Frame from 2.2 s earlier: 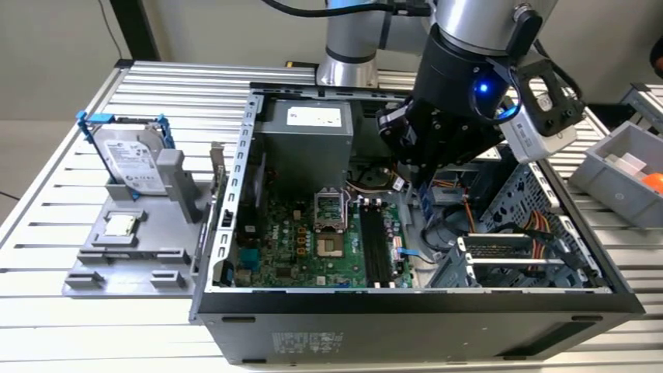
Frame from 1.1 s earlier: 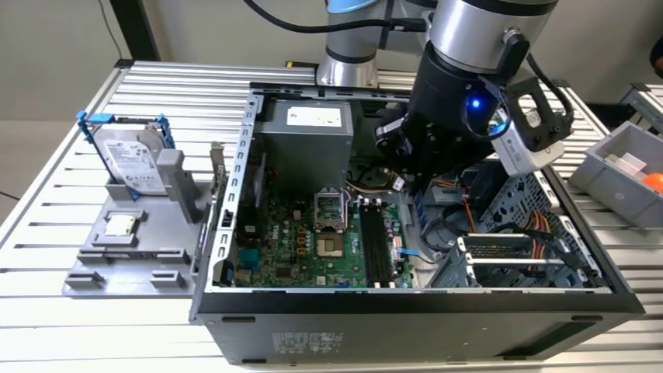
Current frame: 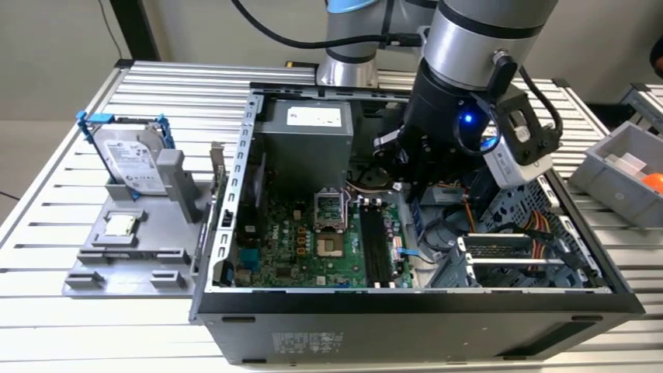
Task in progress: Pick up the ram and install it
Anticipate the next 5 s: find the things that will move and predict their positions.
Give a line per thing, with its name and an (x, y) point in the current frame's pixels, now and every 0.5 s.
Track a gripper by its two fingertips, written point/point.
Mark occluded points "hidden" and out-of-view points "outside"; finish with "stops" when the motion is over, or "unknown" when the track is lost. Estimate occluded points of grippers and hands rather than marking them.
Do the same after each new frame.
RAM stick: (416, 211) (416, 213) (414, 216) (412, 220) (410, 224) (408, 227) (408, 228) (408, 228) (407, 229) stops
gripper: (411, 198)/(411, 198) (410, 199)/(410, 199) (409, 202)/(409, 202) (408, 207)/(408, 207) (407, 211)/(407, 211) (406, 214)/(406, 214) (405, 214)/(405, 214) (405, 215)/(405, 215) (404, 216)/(404, 216) (403, 219)/(403, 219) (401, 222)/(401, 222)

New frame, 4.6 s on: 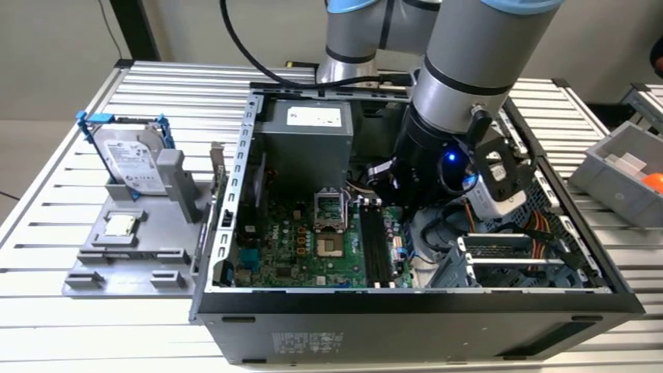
RAM stick: (406, 231) (404, 234) (403, 235) (402, 236) (402, 237) (401, 237) (400, 238) (400, 238) stops
gripper: (403, 219)/(403, 219) (401, 222)/(401, 222) (400, 225)/(400, 225) (400, 225)/(400, 225) (400, 226)/(400, 226) (399, 227)/(399, 227) (399, 228)/(399, 228) (398, 227)/(398, 227) (396, 227)/(396, 227) stops

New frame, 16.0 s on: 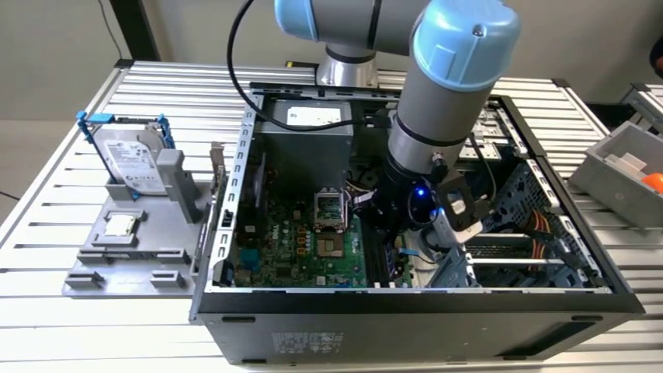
gripper: (387, 239)/(387, 239) (387, 240)/(387, 240) (387, 240)/(387, 240) (416, 236)/(360, 234) (420, 228)/(362, 227) (422, 225)/(363, 223) (391, 229)/(391, 229) stops

